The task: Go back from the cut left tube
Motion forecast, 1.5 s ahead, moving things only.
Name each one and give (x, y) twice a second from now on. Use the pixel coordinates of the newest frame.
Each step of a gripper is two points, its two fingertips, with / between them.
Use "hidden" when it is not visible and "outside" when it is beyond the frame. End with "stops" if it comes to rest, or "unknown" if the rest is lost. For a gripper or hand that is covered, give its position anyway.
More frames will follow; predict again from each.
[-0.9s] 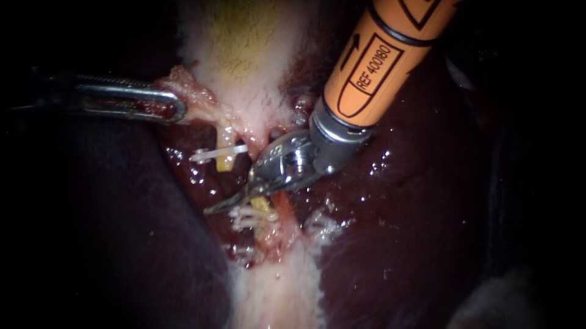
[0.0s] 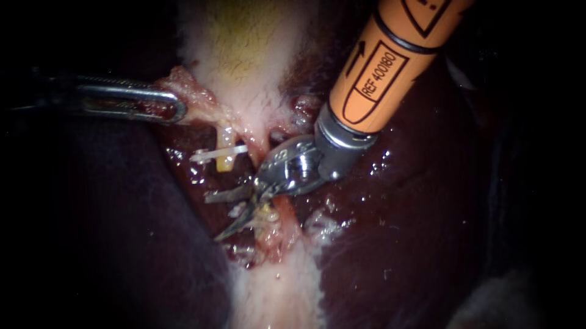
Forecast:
right gripper: (204, 196)/(215, 240) (262, 180)/(268, 231) (338, 171)/(344, 225) (377, 167)/(385, 221)

